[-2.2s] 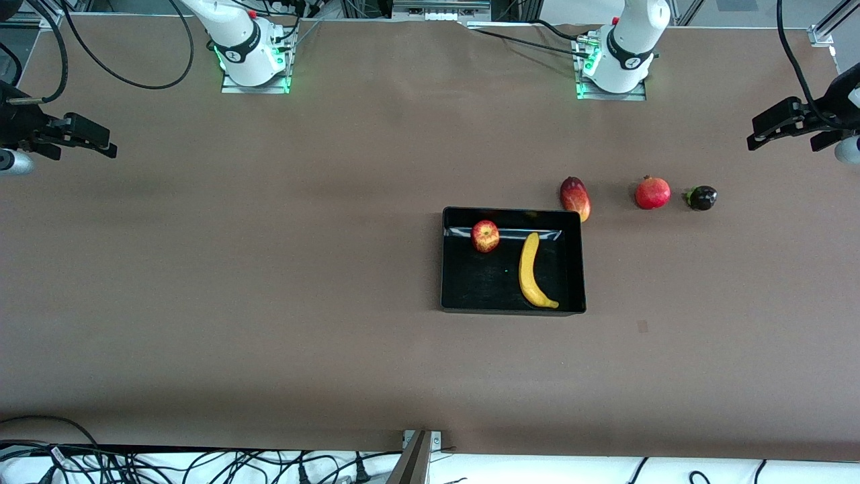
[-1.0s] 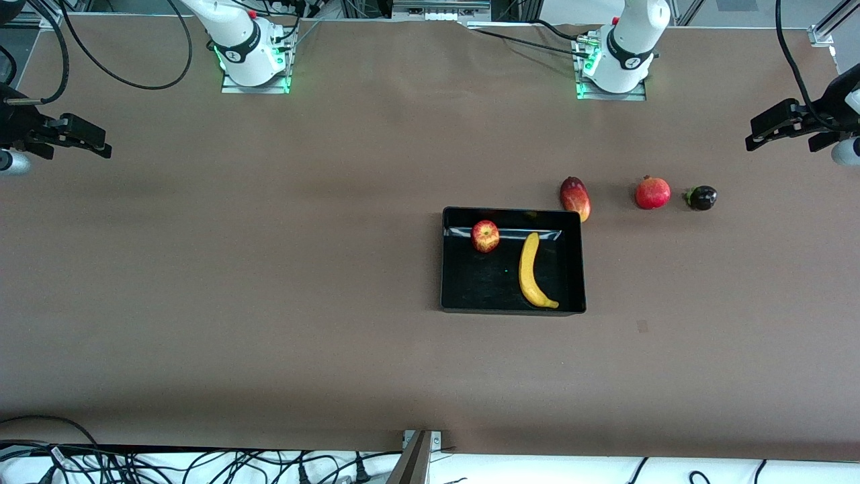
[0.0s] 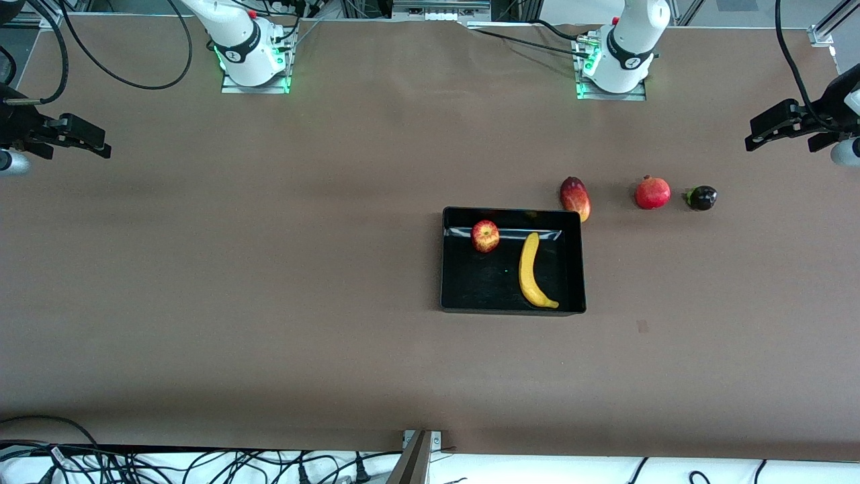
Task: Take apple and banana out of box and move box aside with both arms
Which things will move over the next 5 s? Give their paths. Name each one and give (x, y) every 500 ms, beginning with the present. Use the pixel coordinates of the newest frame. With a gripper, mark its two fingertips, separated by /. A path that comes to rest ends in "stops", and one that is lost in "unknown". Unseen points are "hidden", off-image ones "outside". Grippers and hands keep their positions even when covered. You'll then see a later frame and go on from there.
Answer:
robot's left gripper: (748, 146)/(806, 147) (748, 147)/(806, 147) (748, 150)/(806, 151) (746, 153)/(803, 153) (704, 183)/(757, 176) (605, 240)/(649, 231) (548, 252)/(589, 240) (530, 251)/(570, 240) (496, 265)/(531, 251) (489, 266)/(523, 251) (470, 247)/(502, 234)

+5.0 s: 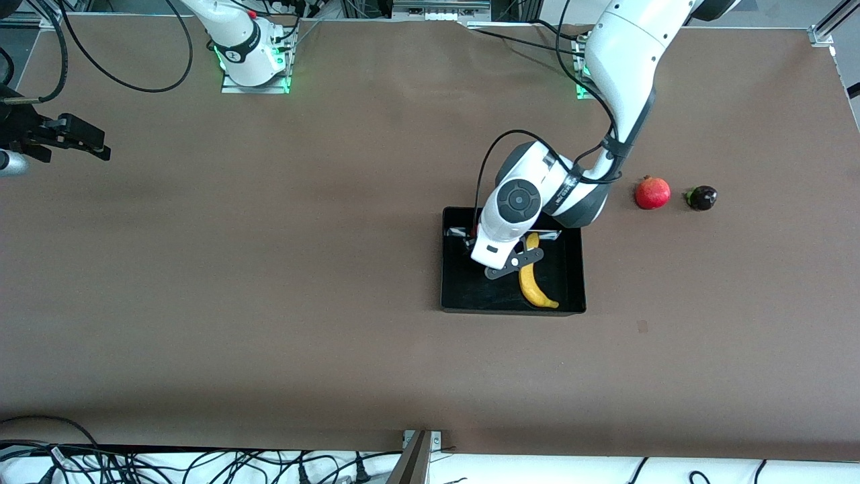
red-yellow apple: (485, 237) hidden hidden hidden (577, 235) (636, 265) (660, 293) (657, 298) stops
robot's left gripper: (471, 249)/(504, 235) (469, 240)/(501, 227) (473, 240)/(494, 230) (482, 237)/(506, 227) (557, 243)/(584, 235) (637, 262)/(664, 258) (641, 296)/(666, 292) (642, 298)/(666, 294) (640, 301)/(673, 296) (611, 287)/(648, 277) (550, 285)/(585, 269)

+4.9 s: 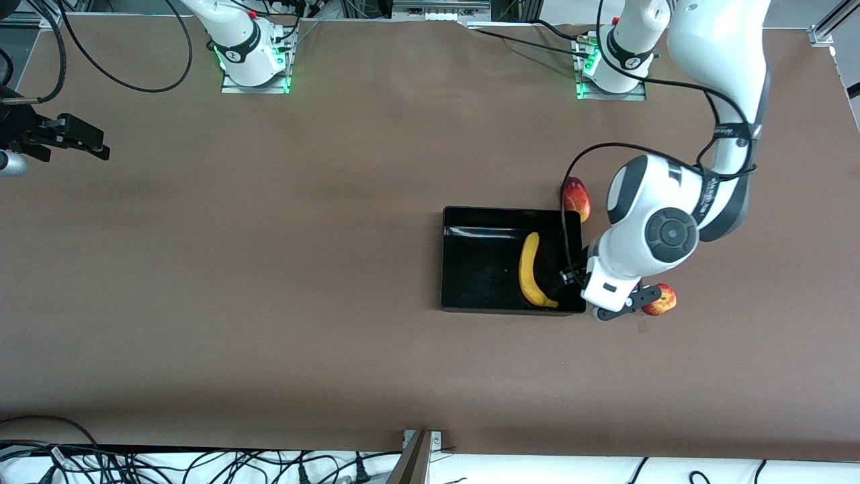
yellow banana: (532, 273) (532, 273) (532, 272) (532, 268) (536, 265) (556, 252) (576, 240) (614, 242) (676, 265) (711, 282) (706, 291)
robot's left gripper: (557, 281)/(594, 266) (528, 293)/(561, 277) (525, 287)/(556, 271) (514, 276)/(546, 263) (516, 274)/(543, 264) (528, 264)/(540, 260) (540, 252)/(554, 248) (613, 248)/(628, 246) (700, 267)/(715, 268) (696, 285)/(710, 285) (691, 295)/(705, 295)
robot's right gripper: (51, 156)/(105, 155) (51, 156)/(105, 155) (51, 156)/(105, 155) (51, 156)/(105, 155) (51, 156)/(105, 155) (51, 156)/(105, 155) (51, 156)/(105, 155) (67, 161)/(120, 158) (210, 228)/(258, 216) (341, 253)/(382, 243) (420, 243)/(459, 238)

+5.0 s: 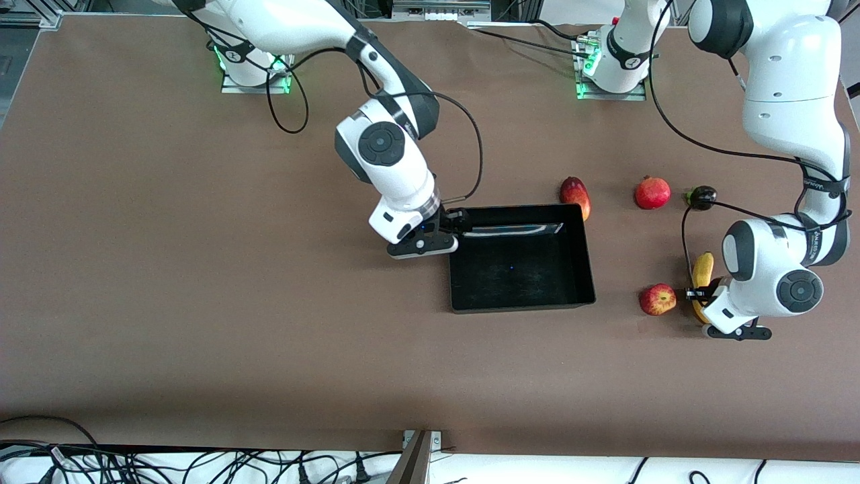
black box: (520, 258) (520, 258) (511, 266) (413, 266) (323, 262) (277, 241) (239, 223) (239, 224) (238, 229) stops
robot's left gripper: (691, 295)/(704, 295) (689, 297)/(710, 297) (707, 276)/(750, 276) (729, 239)/(779, 241) (748, 211)/(803, 211) (745, 193)/(802, 192) (743, 190)/(799, 186) (734, 190)/(790, 186) stops
robot's right gripper: (422, 245)/(461, 240) (436, 263)/(460, 261) (440, 270)/(442, 270) (361, 283)/(363, 283) (233, 255)/(235, 254) (172, 231)/(173, 231) (173, 232)/(175, 232) (175, 231)/(177, 231) (173, 232)/(176, 232) (159, 228)/(187, 226) (90, 208)/(131, 201)

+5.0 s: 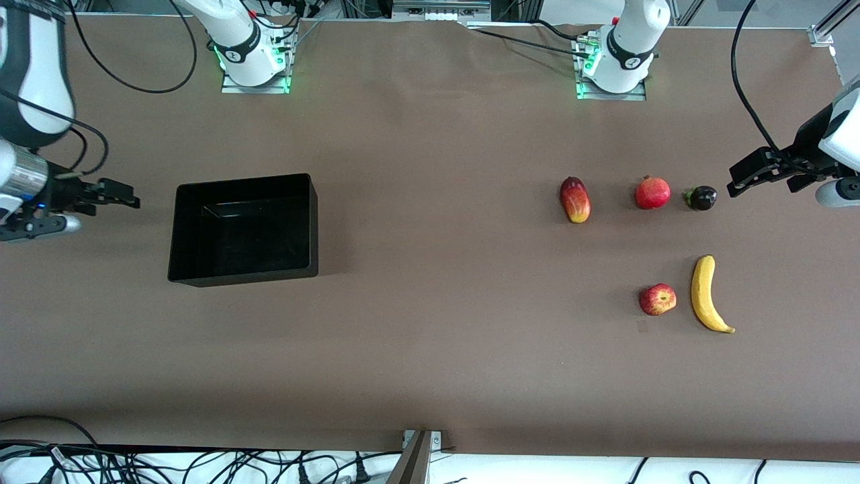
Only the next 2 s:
robot's right gripper: (95, 210)/(135, 204) (48, 177)/(99, 166) (42, 172)/(97, 164) (48, 163)/(102, 161) (26, 155)/(84, 155)

